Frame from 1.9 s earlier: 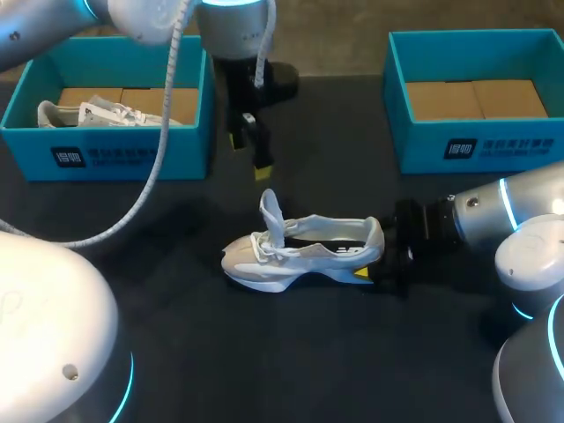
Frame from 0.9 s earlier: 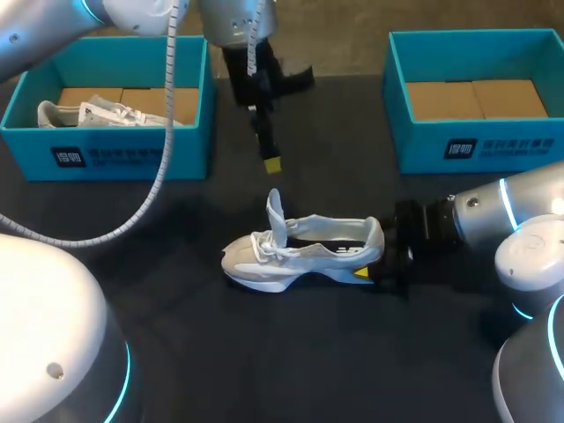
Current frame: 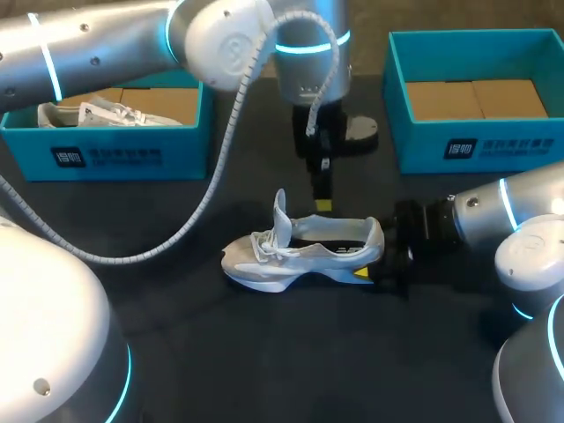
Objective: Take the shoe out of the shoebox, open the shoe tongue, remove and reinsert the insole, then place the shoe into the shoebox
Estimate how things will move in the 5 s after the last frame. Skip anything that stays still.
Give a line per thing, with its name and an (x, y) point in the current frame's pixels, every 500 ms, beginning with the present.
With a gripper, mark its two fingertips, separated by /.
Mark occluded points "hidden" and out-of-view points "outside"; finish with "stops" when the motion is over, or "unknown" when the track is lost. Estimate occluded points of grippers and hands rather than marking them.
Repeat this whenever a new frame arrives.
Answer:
blue and black insole: (305, 256) (305, 256) (305, 256) (305, 256) (305, 256) (305, 256) (305, 256) (304, 255) (305, 250) (314, 243) (327, 235)
robot's left gripper: (325, 208)/(325, 209) (332, 228)/(332, 229) (334, 245)/(334, 245) (336, 255)/(336, 256) (333, 256)/(331, 267) (332, 253)/(328, 268) (323, 256)/(322, 258) (317, 254)/(316, 256) (313, 243)/(313, 244) (324, 231)/(324, 232) (343, 225)/(343, 227)

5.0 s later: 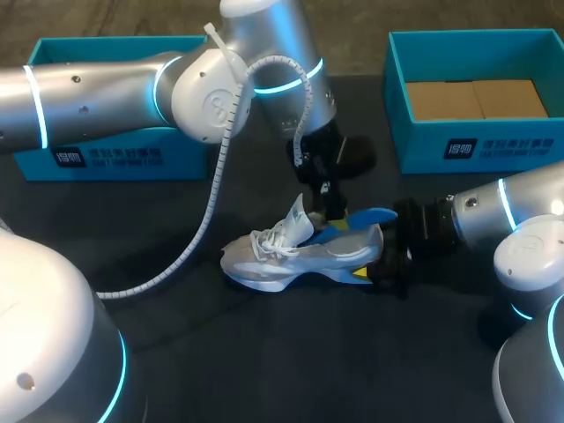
blue and black insole: (327, 235) (328, 237) (328, 238) (332, 232) (337, 225) (342, 215) (353, 188) (358, 165) (362, 153) (367, 144) (379, 145)
robot's left gripper: (343, 225)/(343, 227) (352, 213)/(349, 228) (351, 220)/(349, 233) (356, 229)/(354, 241) (358, 228)/(357, 231) (364, 207)/(364, 208) (381, 172)/(380, 173) (385, 144)/(385, 145) (388, 136)/(388, 137) (391, 116)/(391, 117) (398, 110)/(398, 110)

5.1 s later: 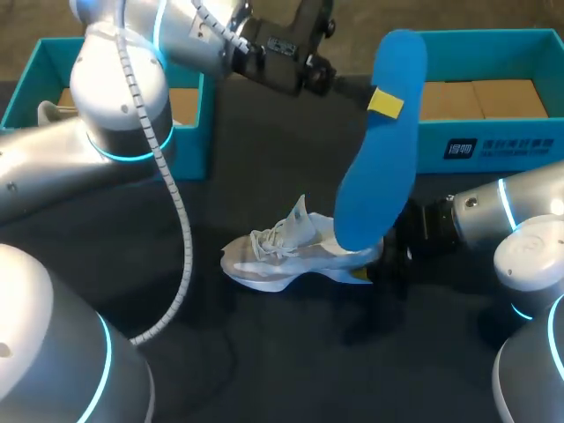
blue and black insole: (382, 146) (379, 164) (377, 182) (374, 197) stops
robot's left gripper: (400, 109)/(400, 109) (394, 126)/(394, 126) (385, 144)/(385, 144) (378, 157)/(379, 157) stops
robot's right gripper: (353, 273)/(352, 240) (353, 273)/(352, 240) (353, 273)/(352, 240) (353, 273)/(352, 240) (353, 275)/(353, 238) (359, 271)/(360, 234) (369, 258)/(370, 220) (367, 248)/(372, 210) (367, 248)/(372, 210) (370, 248)/(373, 209) (379, 238)/(377, 200)

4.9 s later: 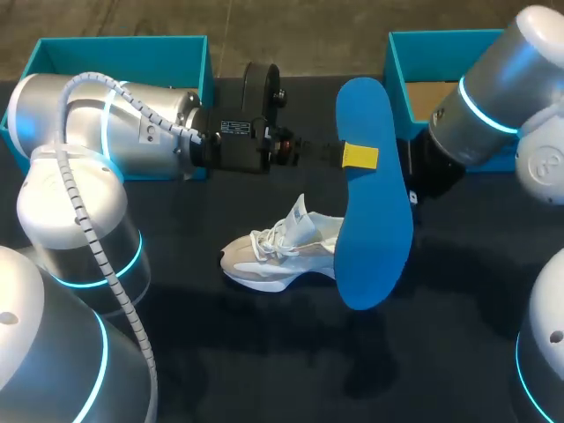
white sneaker: (301, 252) (301, 252) (301, 252) (301, 252) (301, 252) (301, 252) (301, 252) (301, 252) (300, 249) (297, 238) (297, 225)
robot's right gripper: (380, 240)/(379, 201) (360, 238)/(359, 199) (357, 241)/(355, 203) (355, 241)/(354, 202) (355, 241)/(354, 203) (352, 235)/(351, 197) (333, 241)/(333, 205) (328, 248)/(330, 219) (326, 241)/(326, 237) (330, 233)/(331, 232) (326, 229)/(327, 228)

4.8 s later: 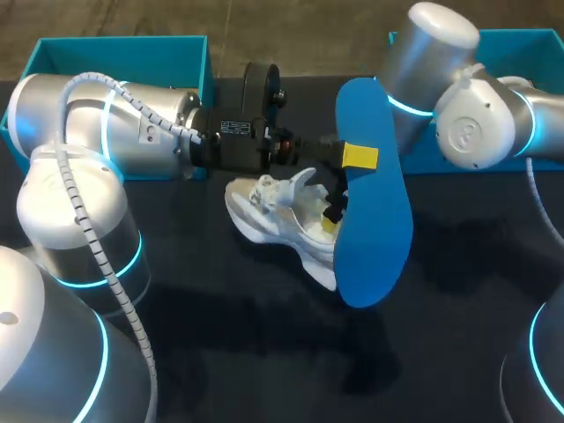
white sneaker: (295, 226) (299, 223) (303, 219) (310, 218) (308, 223) (303, 231) stops
robot's right gripper: (327, 230)/(328, 229) (326, 227)/(327, 227) (329, 234)/(330, 234) (328, 241)/(330, 242) (327, 246)/(329, 246) (323, 255)/(325, 255) (300, 246)/(327, 251) (302, 232)/(339, 242) (307, 202)/(340, 216) (328, 180)/(352, 200) (350, 150)/(360, 176)

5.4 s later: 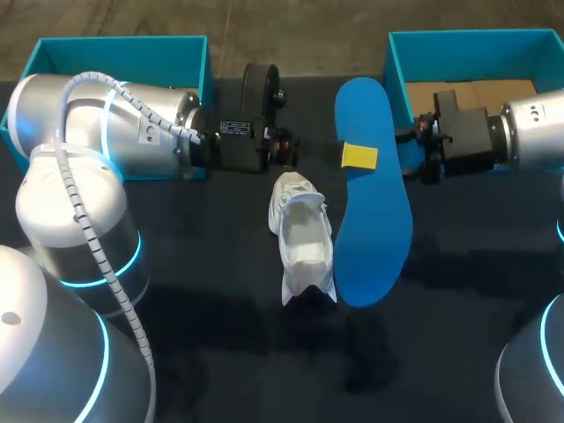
blue and black insole: (374, 197) (374, 197) (369, 189) (365, 180) (358, 169) (347, 154) (330, 158) (307, 164) (301, 169) (307, 174) (310, 177)
robot's left gripper: (377, 158)/(377, 158) (377, 158)/(377, 158) (377, 158)/(377, 158) (377, 158)/(377, 157) (358, 151)/(357, 153) (348, 146)/(348, 149) (338, 165)/(337, 168) (303, 163)/(303, 166) (297, 174)/(296, 176) (307, 187)/(307, 188) (322, 201)/(321, 202)
robot's right gripper: (353, 150)/(362, 177) (353, 150)/(362, 177) (361, 149)/(367, 181) (367, 144)/(371, 177) (367, 145)/(372, 177) (367, 145)/(372, 177) (368, 145)/(372, 177) (368, 145)/(372, 177) (368, 145)/(372, 177) (367, 143)/(371, 176) (357, 140)/(360, 175)

